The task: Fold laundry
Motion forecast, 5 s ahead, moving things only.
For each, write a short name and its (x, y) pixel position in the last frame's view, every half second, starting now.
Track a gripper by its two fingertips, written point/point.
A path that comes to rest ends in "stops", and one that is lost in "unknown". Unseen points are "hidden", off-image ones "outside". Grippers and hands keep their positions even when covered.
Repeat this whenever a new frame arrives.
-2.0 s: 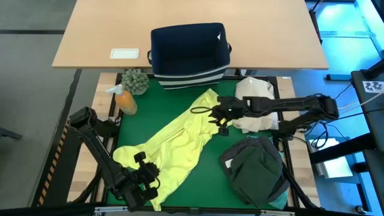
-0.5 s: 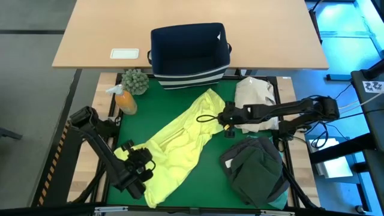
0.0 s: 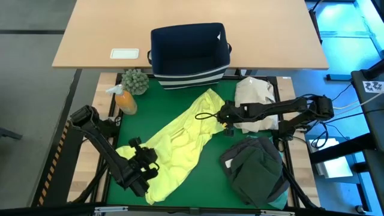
robot's left gripper: (153, 149)/(154, 149) (143, 144)/(143, 145) (147, 143)/(148, 145) (149, 137)/(152, 142) (170, 159)/(171, 165) (166, 175)/(166, 181) (147, 184)/(148, 189) stops
robot's right gripper: (219, 122)/(220, 117) (219, 123)/(219, 119) (220, 123)/(220, 118) (220, 123)/(220, 118) (220, 123)/(221, 118) (223, 123)/(223, 119) (229, 118)/(230, 113) (210, 119)/(211, 115) (205, 118)/(207, 114) (208, 117)/(208, 116) (208, 114)/(208, 113)

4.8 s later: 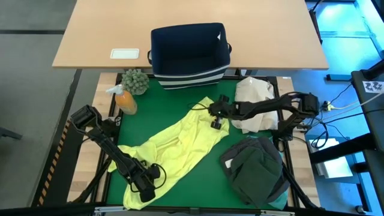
robot's left gripper: (149, 181)/(150, 187) (148, 182)/(149, 187) (148, 182)/(150, 187) (148, 182)/(150, 187) (148, 182)/(150, 187) (147, 184)/(148, 189) (139, 188)/(141, 193) stops
robot's right gripper: (211, 111)/(211, 111) (207, 116)/(208, 113) (206, 116)/(208, 110) (206, 118)/(208, 112) (211, 112)/(211, 111) (216, 104)/(216, 103) (223, 100)/(223, 100) (220, 123)/(220, 122) (224, 133)/(222, 125) (223, 136)/(221, 128) (227, 133)/(227, 130)

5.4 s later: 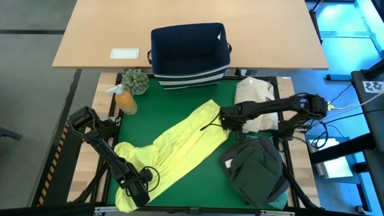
robot's right gripper: (232, 127)/(231, 127) (238, 126)/(238, 125) (235, 128)/(234, 124) (229, 126)/(228, 121) (222, 126)/(222, 122) (221, 127)/(221, 123) (223, 117)/(223, 117) (222, 127)/(222, 123) (221, 121)/(221, 119) (220, 107)/(221, 106) (227, 118)/(227, 115)

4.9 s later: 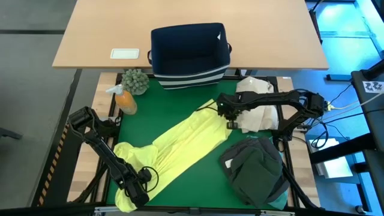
robot's left gripper: (137, 188)/(139, 193) (137, 188)/(139, 193) (137, 188)/(140, 193) (137, 188)/(139, 193) (137, 188)/(139, 193) (137, 188)/(139, 193) (137, 188)/(139, 193) (137, 188)/(139, 193) (136, 189)/(139, 193) (140, 187)/(142, 192) (135, 171)/(138, 175)
robot's right gripper: (226, 117)/(226, 115) (229, 115)/(230, 108) (230, 133)/(230, 127) (228, 138)/(227, 132) (226, 130)/(225, 126) (231, 131)/(231, 131) (238, 122)/(238, 122) (239, 136)/(239, 135) (229, 131)/(229, 126) (221, 132)/(221, 131) (223, 127)/(223, 127)

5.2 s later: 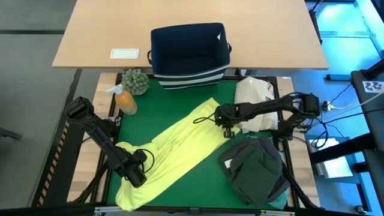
robot's left gripper: (131, 168)/(134, 172) (134, 166)/(137, 171) (139, 164)/(142, 169) (142, 147)/(146, 152) (132, 143)/(134, 146) (144, 161)/(146, 163) (146, 164)/(148, 167) (147, 161)/(148, 164) (149, 153)/(150, 156) (153, 148)/(155, 154) (155, 152)/(157, 158)
robot's right gripper: (223, 123)/(223, 123) (225, 108)/(225, 108) (209, 114)/(209, 113) (205, 143)/(205, 142) (212, 137)/(212, 137) (215, 118)/(215, 118) (216, 113)/(216, 112) (211, 117)/(211, 117) (210, 116)/(210, 116) (206, 120)/(206, 119) (204, 125)/(204, 124)

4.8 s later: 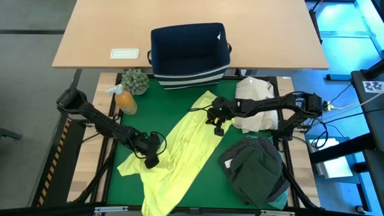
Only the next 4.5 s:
robot's left gripper: (155, 151)/(157, 158) (157, 154)/(158, 155) (164, 150)/(165, 150) (166, 147)/(166, 147) (165, 150)/(165, 150) (164, 146)/(164, 146) (159, 147)/(159, 147) (161, 149)/(161, 149) (164, 155)/(164, 155) (162, 156)/(163, 157)
robot's right gripper: (206, 124)/(206, 123) (196, 123)/(196, 123) (191, 134)/(191, 133) (182, 151)/(179, 145) (171, 147)/(168, 138) (173, 154)/(171, 151) (172, 148)/(172, 148) stops

